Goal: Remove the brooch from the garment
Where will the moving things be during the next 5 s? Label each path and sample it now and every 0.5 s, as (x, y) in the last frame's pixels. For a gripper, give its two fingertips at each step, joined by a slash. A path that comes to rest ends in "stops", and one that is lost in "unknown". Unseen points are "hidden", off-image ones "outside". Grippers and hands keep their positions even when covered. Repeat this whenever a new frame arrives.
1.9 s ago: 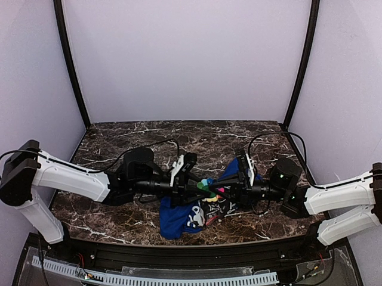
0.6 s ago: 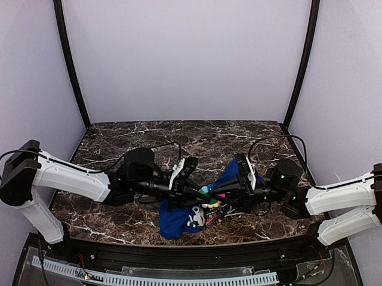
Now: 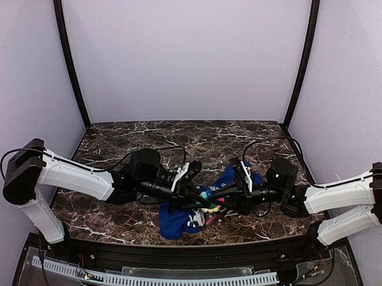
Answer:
multicoloured flower brooch: (210, 201) (208, 204) (207, 206) (206, 207) (205, 208) (206, 204) (209, 197) stops
left gripper: (209, 204)/(209, 206) (208, 206)/(207, 208) (206, 208)/(206, 210) (205, 209)/(204, 211) (204, 210)/(203, 212) (205, 206)/(204, 209) (205, 186)/(207, 199) (206, 176)/(209, 195) (208, 177)/(211, 194) (211, 181)/(213, 193) (212, 186)/(213, 194)
right gripper: (208, 197)/(209, 200) (207, 200)/(208, 202) (206, 202)/(206, 205) (205, 204)/(205, 206) (204, 205)/(204, 207) (204, 201)/(205, 203) (208, 193)/(209, 195) (210, 189)/(211, 191) stops

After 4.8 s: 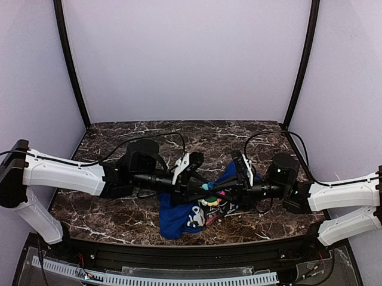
left gripper: (212, 185)/(213, 194) (213, 188)/(214, 195) (213, 191)/(214, 196) (213, 192)/(214, 196) (211, 185)/(212, 200) (210, 180)/(212, 198) (212, 179)/(215, 192) (214, 181)/(216, 191) (213, 186)/(214, 192) (213, 189)/(213, 194) (212, 193)/(212, 197)

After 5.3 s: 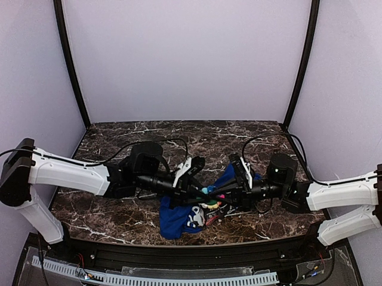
multicoloured flower brooch: (211, 197) (209, 200) (209, 200) (210, 193) (212, 184) (207, 174) stops
left gripper: (211, 195)/(211, 200) (208, 199)/(208, 203) (208, 197)/(208, 204) (205, 180)/(207, 203) (197, 165)/(202, 190) (195, 156)/(203, 180) (201, 159)/(205, 177) (201, 163)/(204, 179) (202, 164)/(204, 178) (203, 167)/(205, 179) (203, 168)/(206, 178)
right gripper: (209, 193)/(209, 195) (208, 196)/(208, 199) (208, 196)/(209, 198) (210, 188)/(211, 191) (212, 180)/(213, 182) (207, 170)/(208, 172) stops

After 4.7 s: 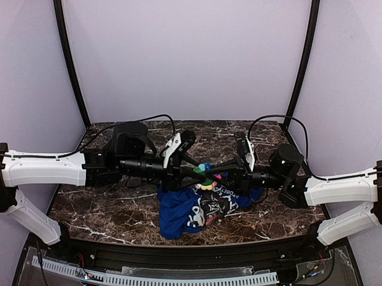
multicoloured flower brooch: (207, 176) (207, 176) (207, 177) (207, 177) (208, 178) (208, 180) (207, 181) (205, 179) (201, 174) (199, 174) (200, 179)
left gripper: (203, 167)/(205, 178) (204, 169)/(206, 178) (204, 170)/(206, 177) (203, 167)/(205, 177) (201, 164)/(204, 176) (202, 168)/(204, 178) (204, 174)/(205, 180) (202, 175)/(203, 180) (199, 173)/(199, 176) (196, 172)/(196, 175) (197, 177)/(197, 180)
right gripper: (206, 172)/(207, 175) (206, 172)/(207, 175) (206, 172)/(207, 175) (207, 173)/(208, 176) (209, 173)/(209, 176) (208, 175)/(208, 178) (206, 177)/(206, 179) (214, 167)/(213, 176) (227, 158)/(225, 177) (225, 167)/(225, 191) (214, 174)/(214, 194)

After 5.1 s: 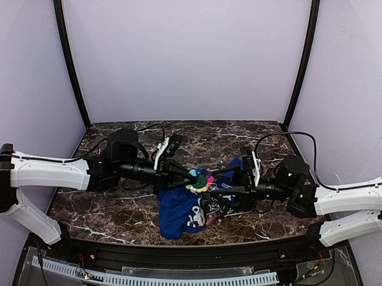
right gripper: (211, 174)/(211, 193) (206, 173)/(203, 189) (200, 173)/(196, 184) (197, 176)/(195, 181) (196, 177)/(195, 180) (195, 177)/(194, 180) (194, 176)/(194, 179) (194, 176)/(194, 179) (193, 175)/(193, 178) (195, 174)/(195, 177) (197, 172)/(197, 175)

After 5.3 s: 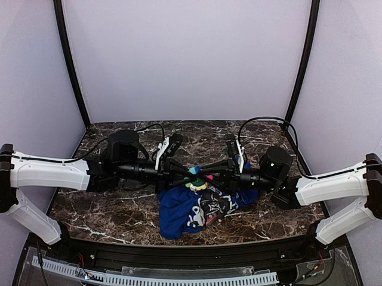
multicoloured flower brooch: (198, 178) (195, 175) (195, 174) (179, 171) (159, 167) (149, 165) (153, 166) (156, 167) hidden hidden hidden
blue printed T-shirt: (206, 203) (206, 203) (206, 203) (206, 203) (206, 203) (207, 200) (210, 192) (219, 183) (243, 171) (248, 172) (248, 172)
left gripper: (196, 176)/(196, 179) (194, 173)/(194, 176) (193, 172)/(193, 175) (178, 169)/(178, 172) (159, 165)/(159, 168) (150, 164)/(149, 167) (154, 165)/(153, 168) (158, 168)/(157, 171) (166, 175)/(163, 177) (171, 177)/(166, 181) (172, 177)/(165, 184)
right gripper: (198, 171)/(198, 175) (201, 169)/(200, 174) (204, 168)/(202, 175) (209, 166)/(204, 176) (215, 164)/(205, 177) (221, 160)/(211, 173) (228, 154)/(224, 162) (240, 146)/(241, 150) (262, 137)/(262, 141) (262, 138)/(262, 142) (260, 140)/(260, 144)

